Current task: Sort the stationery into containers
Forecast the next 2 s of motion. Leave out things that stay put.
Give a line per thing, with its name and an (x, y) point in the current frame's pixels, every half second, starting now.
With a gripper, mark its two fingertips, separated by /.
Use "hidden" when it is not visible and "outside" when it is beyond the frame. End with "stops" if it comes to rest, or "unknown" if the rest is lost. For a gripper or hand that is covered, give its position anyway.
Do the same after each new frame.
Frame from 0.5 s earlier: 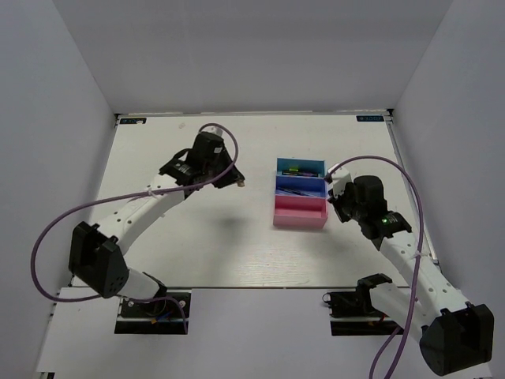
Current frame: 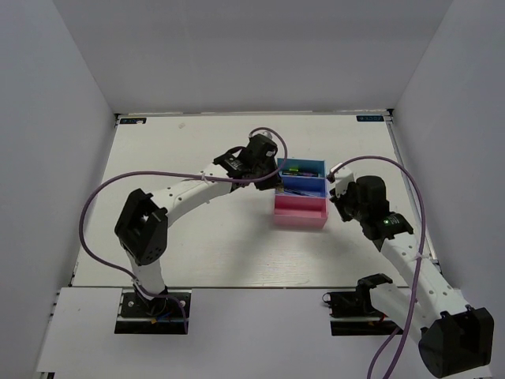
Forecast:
small tan eraser: (280, 188) (289, 199) (291, 206) (291, 209) (291, 210)
robot's left gripper: (281, 184)/(282, 184) (292, 197)/(292, 197) (288, 203)/(295, 202) (289, 203)/(289, 203) (277, 203)/(299, 204)
robot's right gripper: (336, 203)/(337, 202) (337, 205)/(342, 201) (337, 205)/(345, 200) (339, 205)/(346, 200) (329, 210)/(351, 198)

